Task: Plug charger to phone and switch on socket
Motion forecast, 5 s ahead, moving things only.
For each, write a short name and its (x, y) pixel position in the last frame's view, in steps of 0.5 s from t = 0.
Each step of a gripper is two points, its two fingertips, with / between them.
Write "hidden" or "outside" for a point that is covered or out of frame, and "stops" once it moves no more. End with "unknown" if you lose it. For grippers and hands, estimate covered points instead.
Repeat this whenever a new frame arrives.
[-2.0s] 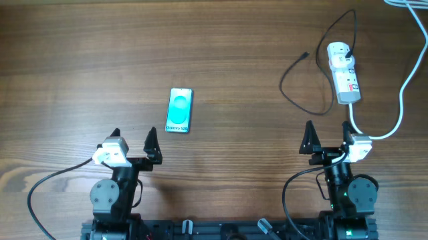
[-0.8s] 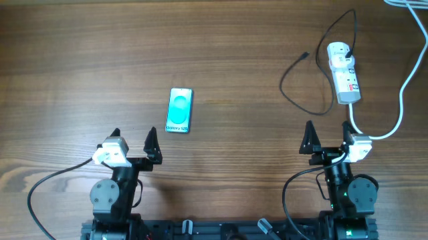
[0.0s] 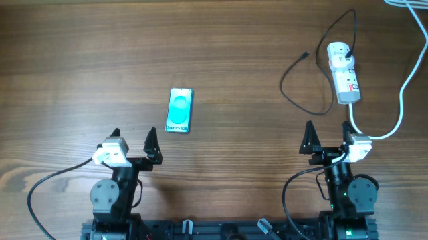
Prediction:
robot's left gripper: (120, 130)/(153, 129) (120, 130)/(153, 129) (122, 130)/(156, 132) (117, 124)/(153, 123) (110, 84)/(149, 81) (156, 84)/(191, 88) (165, 102)/(195, 107) (168, 112)/(197, 116) (169, 113)/(194, 115) (170, 113)/(194, 116) (173, 115)/(190, 117)

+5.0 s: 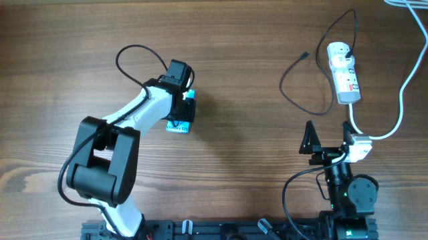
blue Galaxy S25 phone: (181, 111) (185, 109) (205, 98) (222, 96) (213, 78) (213, 76) (213, 76) (211, 75) (208, 78) (208, 86) (213, 91)
robot's left gripper: (173, 115)/(190, 117) (176, 111)/(195, 112) (196, 105)/(214, 101) (216, 104)/(231, 94) (208, 87)/(216, 69) (209, 87)/(217, 69) (210, 86)/(217, 68) (209, 85)/(216, 68) (199, 90)/(210, 74) (203, 97)/(217, 85) (204, 99)/(219, 87)
robot's right gripper: (309, 122)/(343, 122) (309, 122)/(343, 122) (309, 122)/(343, 122) (309, 122)/(343, 122) (309, 122)/(343, 122) (309, 122)/(343, 122) (316, 118)/(329, 126) (303, 122)/(308, 129) (278, 139)/(291, 134) (273, 150)/(289, 145) (273, 150)/(291, 146)

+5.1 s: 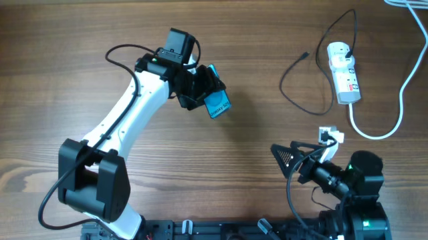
blue Galaxy S25 phone: (215, 92) (217, 93) (219, 89) (219, 87) (220, 87) (231, 95) (238, 99) (239, 100) (239, 100) (239, 101) (230, 108)
robot's left gripper: (207, 100)/(223, 89) (210, 101)/(226, 90) (212, 98)/(226, 84) (213, 96)/(227, 82) (214, 97)/(227, 82) (225, 104)/(239, 89) (232, 107)/(247, 93) (233, 109)/(248, 95) (233, 110)/(248, 96) (231, 110)/(249, 95) (200, 94)/(225, 74)
robot's right gripper: (273, 147)/(291, 143) (260, 138)/(278, 130) (235, 112)/(254, 110) (224, 105)/(237, 103) (228, 101)/(239, 101) (231, 99)/(241, 99) (233, 100)/(241, 100) (235, 100)/(239, 100) (236, 102)/(237, 103) (236, 102)/(236, 102) (234, 108)/(235, 109)

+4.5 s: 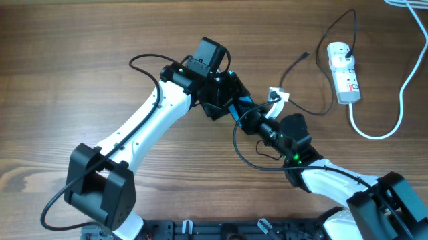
blue Galaxy S25 phone: (239, 101) (230, 108) (221, 115) (216, 113) (216, 113) (217, 112) (221, 109) (225, 105) (218, 103) (205, 103) (210, 102)
robot's left gripper: (231, 110)/(249, 95) (200, 94)/(225, 74) (160, 106)/(187, 85) (162, 104)/(184, 87) (182, 109)/(199, 89) (206, 113)/(218, 100) (212, 107)/(217, 100) (217, 97)/(218, 96) (215, 98)/(215, 97) (188, 95)/(189, 94) (201, 89)/(202, 89)
robot's right gripper: (236, 102)/(236, 102) (234, 108)/(235, 109) (225, 116)/(225, 117) (221, 114)/(221, 115) (222, 112)/(222, 113) (222, 112)/(222, 113) (223, 110)/(223, 111) (226, 105)/(226, 106) (225, 106)/(223, 112) (229, 114)/(229, 125) (236, 117)/(247, 125)

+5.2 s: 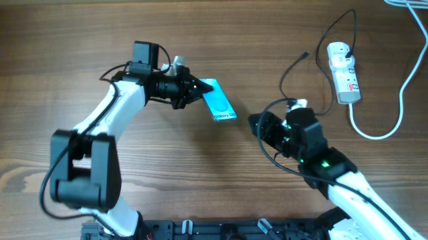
robot's right gripper: (252, 117)/(266, 127) (273, 142)/(295, 157) (271, 145)/(297, 164) (271, 146)/(295, 167) (271, 138)/(287, 152) (291, 107)/(306, 121) (300, 63)/(316, 76) (295, 48)/(308, 60) (296, 54)/(305, 61) (297, 58)/(298, 58) (273, 81)/(273, 81)

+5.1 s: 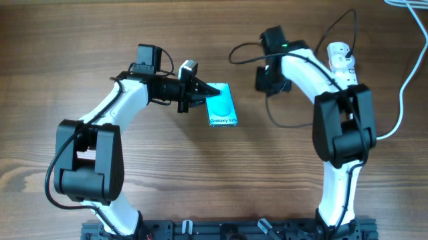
blue Galaxy S25 phone: (221, 105) (221, 105) (221, 105) (221, 104) (220, 100) (217, 96) (215, 94) (215, 94) (215, 93) (215, 93) (219, 96)
black charger cable: (314, 73) (310, 78) (309, 78) (306, 80) (304, 88) (298, 96) (287, 100) (281, 100) stops
robot's left gripper: (219, 95)/(219, 95) (219, 95)/(219, 95) (219, 95)/(219, 95) (219, 95)/(219, 95) (219, 90)/(219, 90) (215, 83)/(215, 83) (215, 83)/(215, 82) (215, 81)/(215, 81) (215, 81)/(215, 81) (215, 81)/(215, 81) (220, 84)/(220, 84)
robot's right gripper: (267, 93)/(267, 93) (251, 104)/(262, 105) (254, 101)/(260, 102) (257, 101)/(257, 102) (252, 114)/(252, 114) (262, 148)/(262, 148) (234, 146)/(234, 146) (218, 147)/(218, 147) (217, 144)/(217, 144) (218, 141)/(218, 141) (217, 138)/(218, 138)

